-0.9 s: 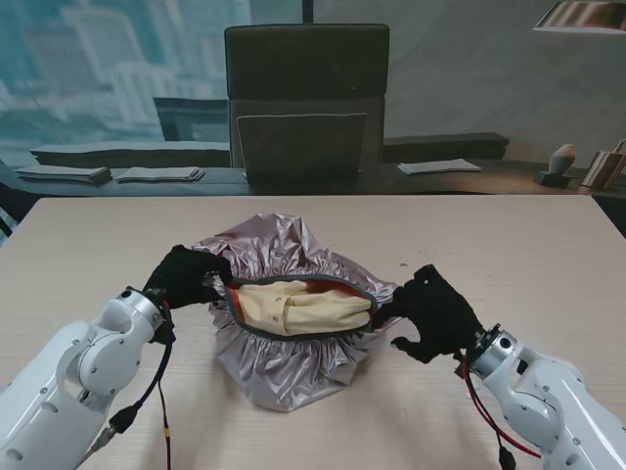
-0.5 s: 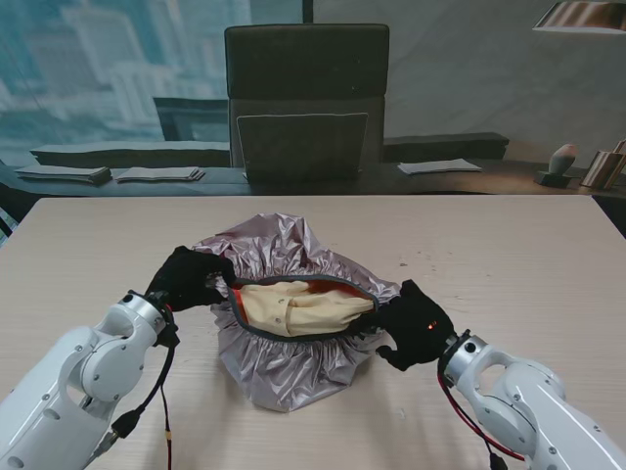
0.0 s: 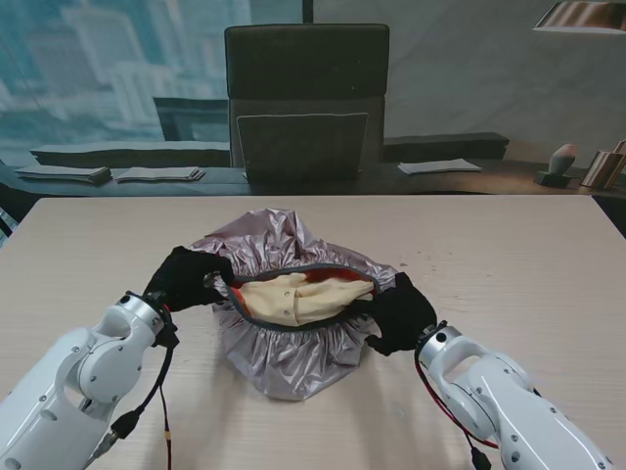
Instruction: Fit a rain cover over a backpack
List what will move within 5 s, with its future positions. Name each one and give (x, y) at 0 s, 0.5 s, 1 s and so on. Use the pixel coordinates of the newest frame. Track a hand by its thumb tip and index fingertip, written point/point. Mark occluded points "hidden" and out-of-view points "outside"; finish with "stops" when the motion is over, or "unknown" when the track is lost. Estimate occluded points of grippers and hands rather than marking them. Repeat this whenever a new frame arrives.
shiny silver-pink rain cover: (291, 302) (293, 298) (294, 294) (295, 288) (294, 283) (290, 286) (291, 287) stops
beige backpack: (297, 303) (299, 299) (300, 297) (299, 293) stops
left robot hand: (222, 297)/(232, 279) (223, 295)/(230, 278) (221, 295)/(227, 279) (217, 294)/(221, 276) (212, 279)/(215, 261) (212, 277)/(216, 260) (214, 289)/(217, 271) (231, 286)/(242, 243) (255, 281)/(260, 235) (269, 290)/(271, 243) (268, 298)/(271, 254)
right robot hand: (367, 340)/(346, 310) (372, 337)/(353, 309) (380, 320)/(363, 299) (383, 279)/(369, 263) (377, 246)/(364, 229) (376, 256)/(363, 240) (381, 279)/(367, 262) (357, 286)/(344, 248) (354, 278)/(344, 236) (355, 275)/(347, 238) (353, 278)/(345, 244)

